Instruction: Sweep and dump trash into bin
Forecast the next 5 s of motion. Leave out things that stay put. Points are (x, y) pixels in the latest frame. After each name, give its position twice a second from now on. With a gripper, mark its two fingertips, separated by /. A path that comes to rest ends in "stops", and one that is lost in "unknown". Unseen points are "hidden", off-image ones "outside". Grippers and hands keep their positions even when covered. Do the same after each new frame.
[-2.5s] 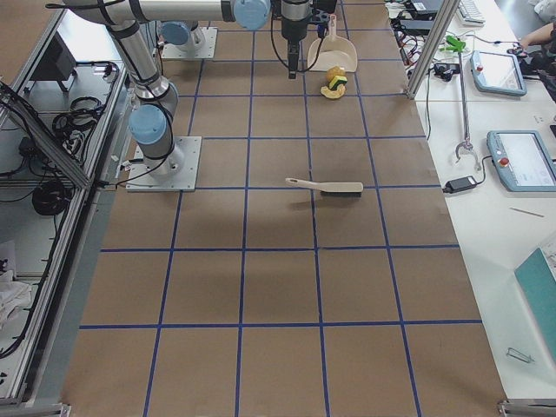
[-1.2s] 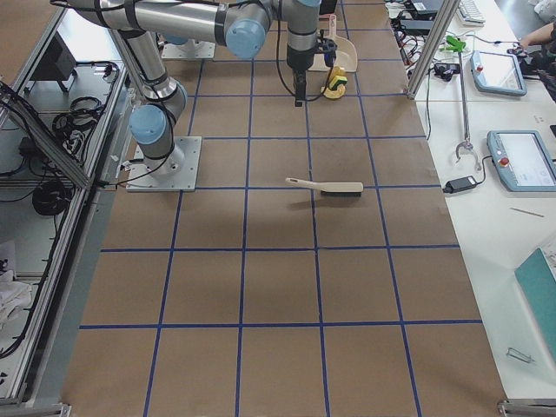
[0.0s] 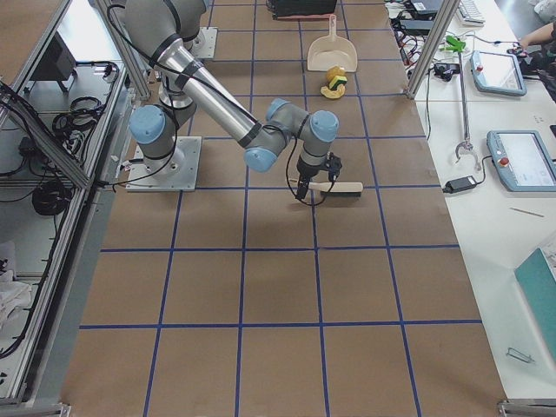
beige hand brush: (330, 188) (330, 188) (331, 189) (332, 182) (338, 148) (338, 125) (334, 110) (330, 94) (328, 90) (326, 89) (324, 87)
robot's left gripper: outside outside outside outside outside outside outside outside/(297, 5) (322, 11)/(306, 16) (333, 21)/(315, 22) (344, 27)/(326, 27)
robot's right gripper: (302, 179)/(298, 199) (301, 182)/(299, 197) (303, 184)/(302, 192) (305, 184)/(304, 190) (316, 155)/(317, 161) (308, 110)/(309, 115) (306, 85)/(305, 89) (306, 87)/(306, 91) (303, 90)/(303, 94) (303, 85)/(302, 89) (302, 82)/(301, 86)

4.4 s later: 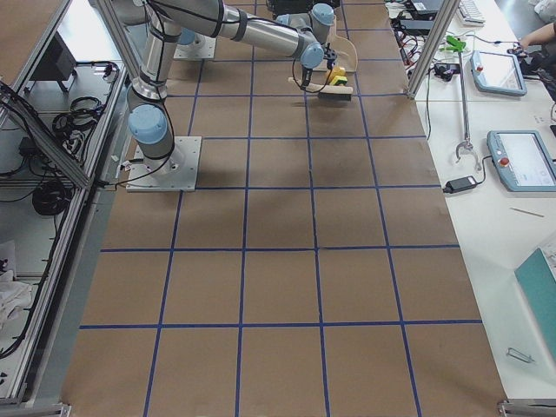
beige hand brush: (326, 89) (324, 87) (323, 83) (323, 81) (324, 78) (323, 73) (321, 67) (320, 62) (323, 61) stops
yellow-orange lump: (335, 74) (335, 72) (334, 70) (334, 69) (334, 67) (334, 63) (330, 58) (328, 53) stops
yellow-green sponge: (339, 82) (339, 79) (342, 76) (344, 74) (344, 72) (345, 69) (344, 65) stops
robot's left gripper: (332, 19)/(313, 21) (343, 26)/(325, 27) (344, 31)/(326, 31) (341, 31)/(324, 32) (340, 32)/(325, 32) (338, 32)/(326, 33) stops
robot's right gripper: (303, 86)/(302, 90) (302, 83)/(301, 87) (302, 77)/(301, 81) (301, 75)/(300, 79) (301, 71)/(300, 75) (302, 67)/(300, 71) (301, 60)/(299, 64) (299, 51)/(297, 55) (299, 40)/(296, 44) (302, 45)/(300, 50) (305, 63)/(304, 67)

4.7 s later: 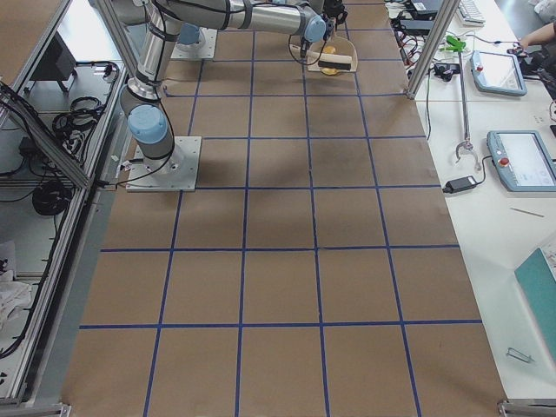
beige hand brush: (328, 60) (327, 62) (327, 65) (327, 67) (329, 67) (332, 68) (335, 74) (340, 108) (346, 143) (346, 154) (344, 154)
beige dustpan: (333, 50) (333, 50) (333, 50) (333, 50) (333, 50) (333, 50) (333, 50) (334, 49) (335, 48) (335, 40) (335, 29)
yellow-orange lump: (328, 51) (328, 52) (328, 53) (328, 53) (328, 52) (328, 52) (329, 51) (330, 49) (331, 47) (331, 38) (331, 27)
yellow-green sponge: (344, 63) (344, 61) (344, 60) (344, 59) (344, 59) (344, 58) (344, 58) (345, 57) (346, 55) (346, 47) (346, 37)
croissant piece: (329, 70) (331, 68) (332, 65) (332, 62) (331, 62) (330, 62) (329, 62) (330, 61) (330, 60) (330, 52) (330, 41)
robot's right gripper: (304, 54)/(303, 58) (304, 65)/(304, 69) (305, 66)/(304, 71) (303, 63)/(302, 68) (299, 55)/(297, 59) (302, 55)/(300, 59) (313, 67)/(312, 71) (326, 96)/(325, 101) (322, 139)/(321, 145) (315, 157)/(315, 164) (314, 155)/(314, 161)

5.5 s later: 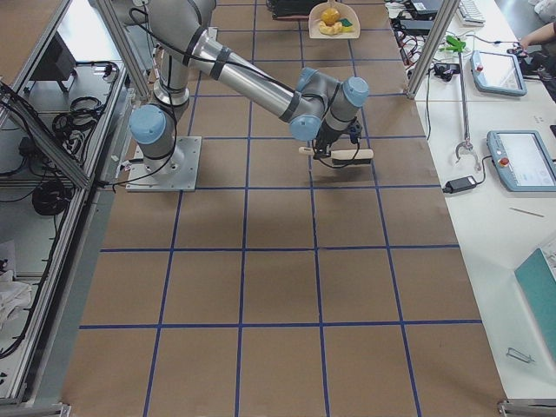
beige hand brush: (341, 155) (341, 162) (341, 169) (341, 175) (339, 177) stops
beige dustpan: (334, 17) hidden hidden hidden hidden hidden hidden hidden hidden (331, 4) (333, 18)
robot's left gripper: (331, 7)/(329, 7) outside outside outside outside outside outside outside outside outside (345, 12)/(344, 12)
robot's right gripper: (315, 153)/(315, 159) (315, 166)/(315, 172) (315, 171)/(315, 177) (313, 173)/(313, 179) (312, 174)/(312, 180) (312, 174)/(312, 180) (312, 175)/(312, 181) (312, 171)/(312, 184) (318, 158)/(318, 179) (316, 102)/(317, 119) (294, 53)/(293, 70)

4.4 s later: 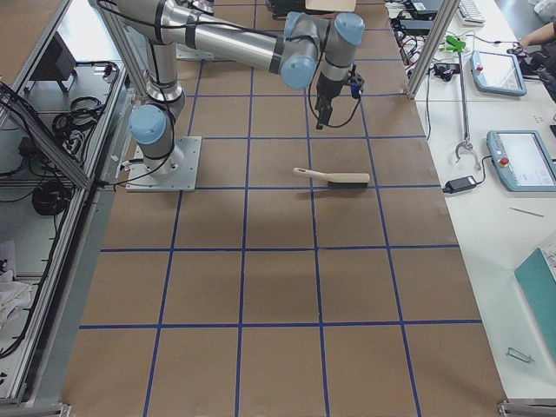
beige dustpan: (330, 2) (333, 16) (335, 31) (338, 45) stops
robot's left gripper: outside (345, 9)/(343, 9) (345, 27)/(343, 27) (341, 32)/(340, 32) (339, 33)/(338, 33) stops
robot's right gripper: (318, 112)/(319, 130) (296, 57)/(296, 74) (289, 47)/(288, 65) (290, 49)/(289, 67) (292, 50)/(291, 68) stops

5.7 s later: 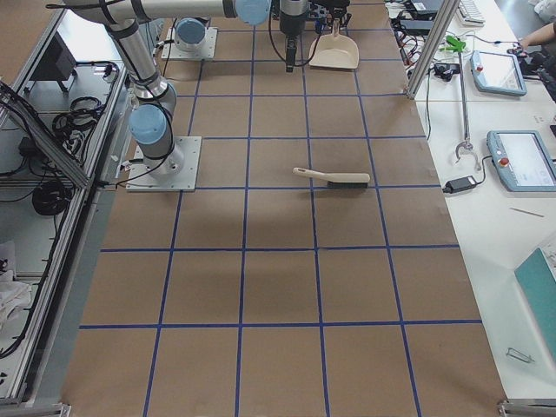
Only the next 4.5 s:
robot's left gripper: (338, 38)/(332, 37) (341, 35)/(331, 35) (343, 28)/(332, 28) (336, 13)/(323, 13) (320, 3)/(307, 6) (309, 1)/(301, 10) outside outside outside outside

